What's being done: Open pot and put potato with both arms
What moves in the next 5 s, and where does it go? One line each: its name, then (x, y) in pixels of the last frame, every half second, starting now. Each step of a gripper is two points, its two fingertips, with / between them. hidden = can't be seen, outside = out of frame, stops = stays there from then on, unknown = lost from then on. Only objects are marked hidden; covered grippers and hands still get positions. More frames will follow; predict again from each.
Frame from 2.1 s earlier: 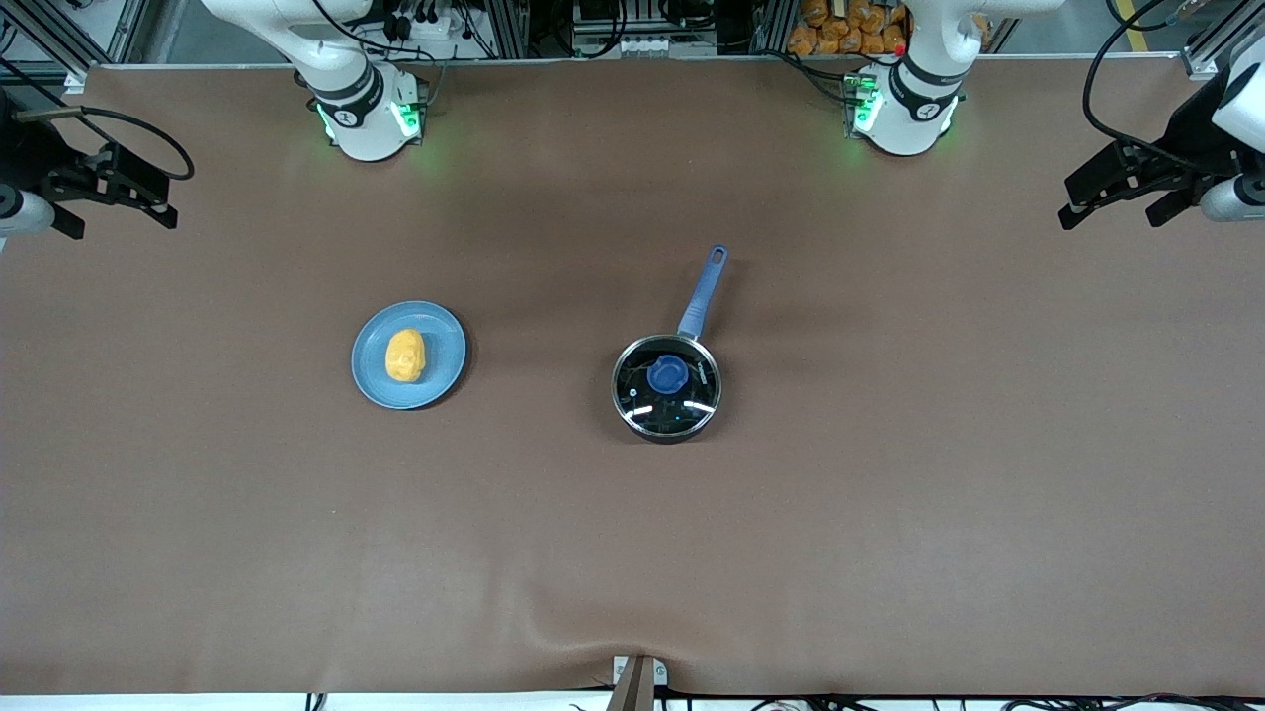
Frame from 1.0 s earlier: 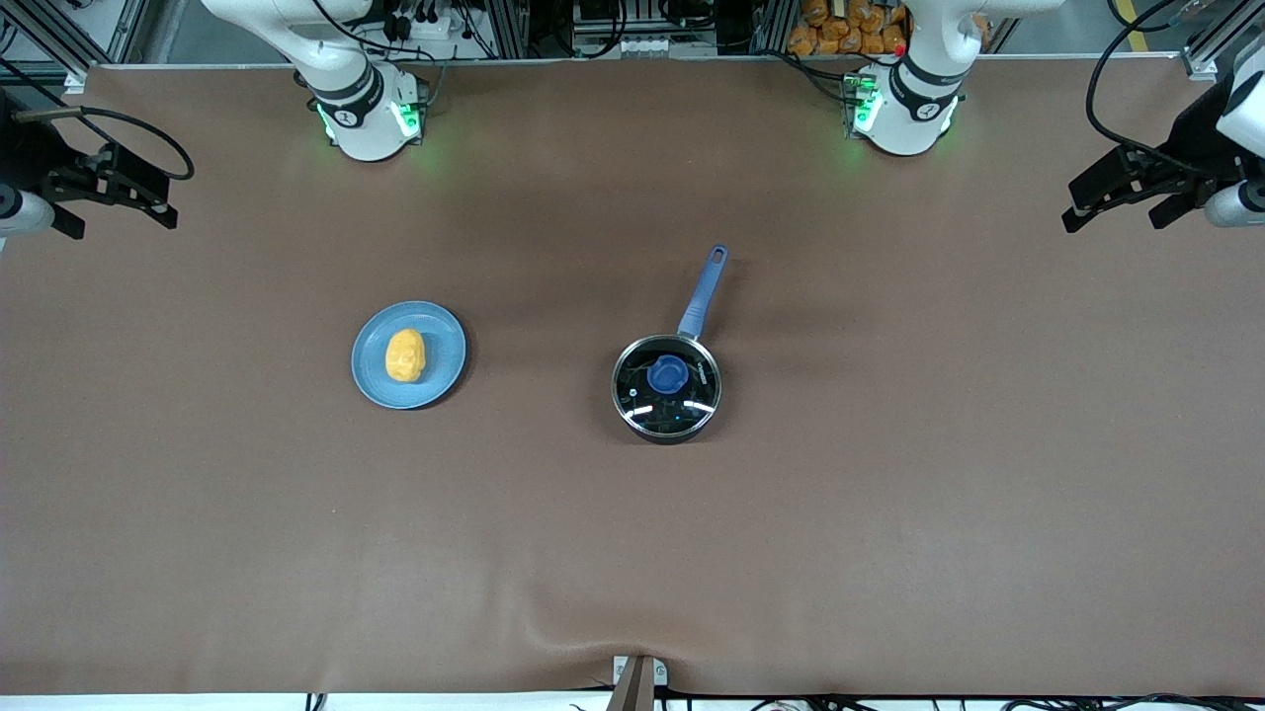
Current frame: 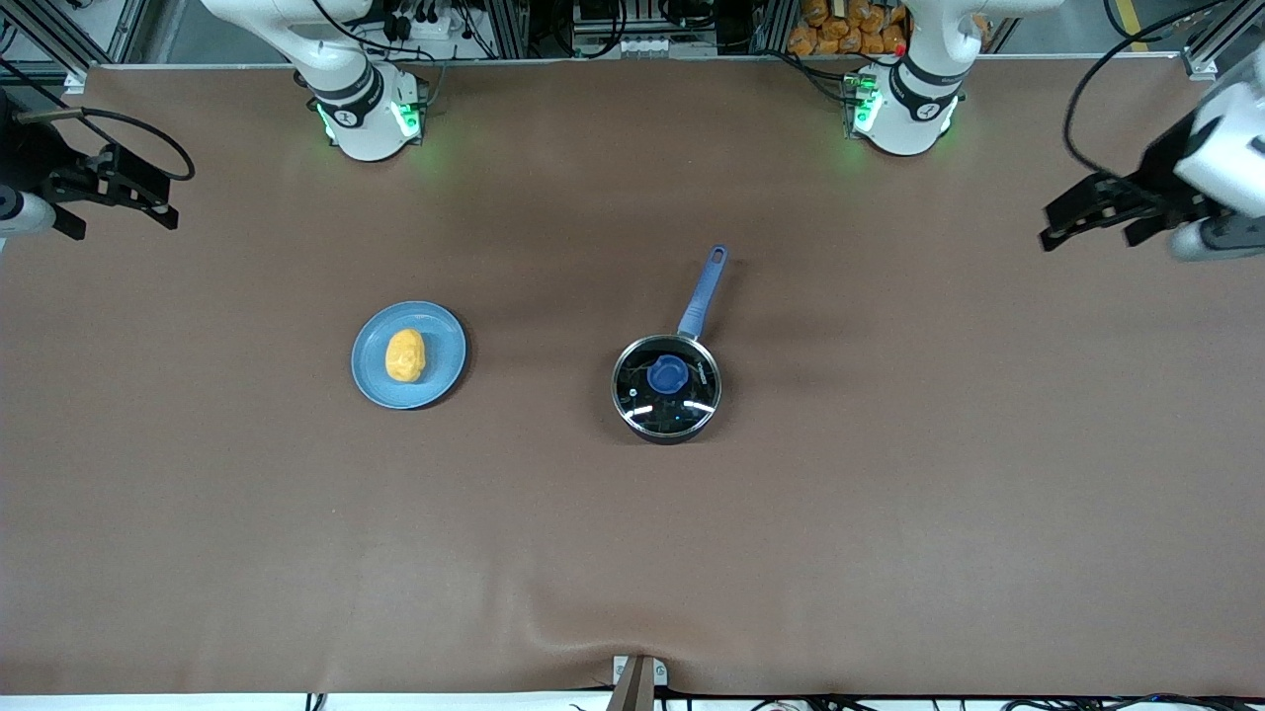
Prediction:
robot's left gripper: (1049, 246)/(1126, 240) (897, 293)/(969, 284) (770, 340)/(834, 324) (689, 372)/(746, 354) (659, 384)/(714, 366) (642, 384)/(695, 366) (644, 387)/(697, 368) (644, 389)/(696, 371) (645, 389)/(693, 372) (652, 386)/(681, 375) (661, 396)/(689, 384)

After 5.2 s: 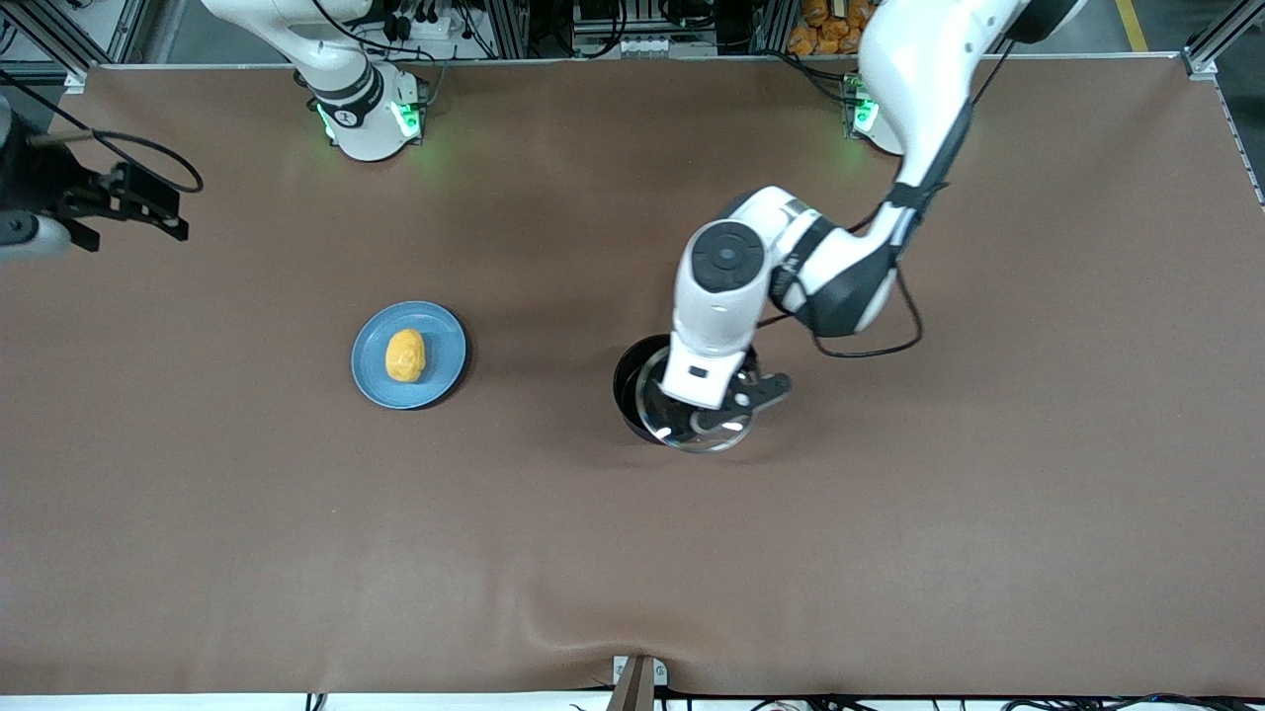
glass lid with blue knob: (696, 399) (793, 386) (889, 373) (922, 373) (915, 388) (916, 402) (911, 407) stops
yellow potato: (405, 355) (405, 355) (405, 355) (405, 355) (405, 355) (405, 355) (405, 355) (405, 355) (455, 369) (531, 389) (604, 403)
robot's left gripper: (684, 401)/(712, 388) (809, 416)/(838, 403) (910, 383)/(940, 374) (908, 374)/(938, 367) (908, 390)/(936, 385) (909, 406)/(936, 401) (899, 408)/(925, 403) (903, 414)/(929, 409) (894, 418)/(942, 409) (907, 421)/(960, 410) (922, 407)/(981, 391)
robot's right gripper: (102, 244)/(184, 234) (149, 298)/(223, 289) (201, 363)/(266, 358) (269, 368)/(325, 365) (346, 355)/(398, 355) (358, 350)/(409, 351) (376, 353)/(425, 355) (387, 355)/(418, 356) (399, 368)/(433, 366) (499, 389)/(536, 385) (590, 399)/(626, 404)

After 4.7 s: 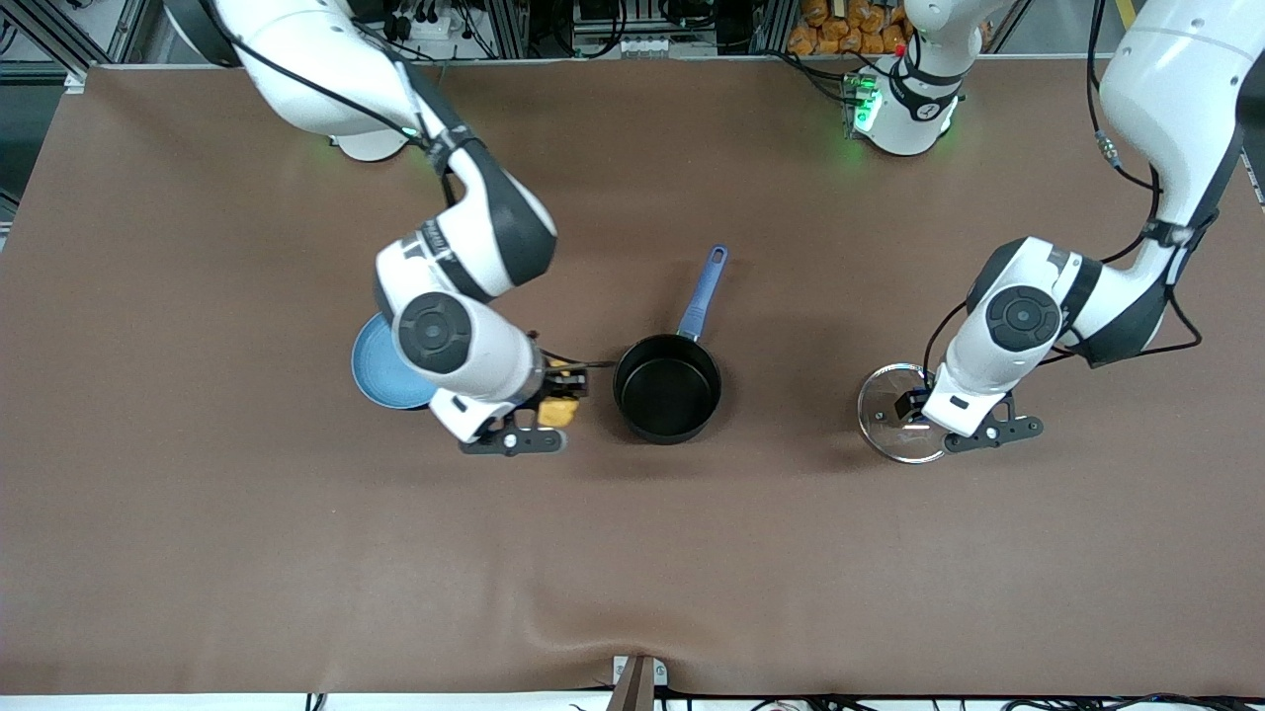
yellow potato: (559, 397) (625, 403) (657, 393) (665, 389) stops
robot's left gripper: (914, 418)/(970, 405) (942, 395)/(1005, 379) (997, 351)/(1069, 332) (1024, 327)/(1100, 307) (1052, 321)/(1130, 301) (1058, 305)/(1138, 286) (1075, 269)/(1158, 250) (1066, 223)/(1149, 216) (1051, 221)/(1130, 218) (1066, 232)/(1147, 227) (1065, 268)/(1147, 265)
robot's right gripper: (537, 396)/(575, 395) (611, 402)/(646, 408) (640, 385)/(674, 391) (646, 384)/(678, 391) (652, 380)/(683, 387) (649, 380)/(689, 389) (638, 373)/(692, 384) (580, 387)/(641, 401) (365, 398)/(427, 417) (190, 336)/(269, 347) (149, 289)/(236, 288)

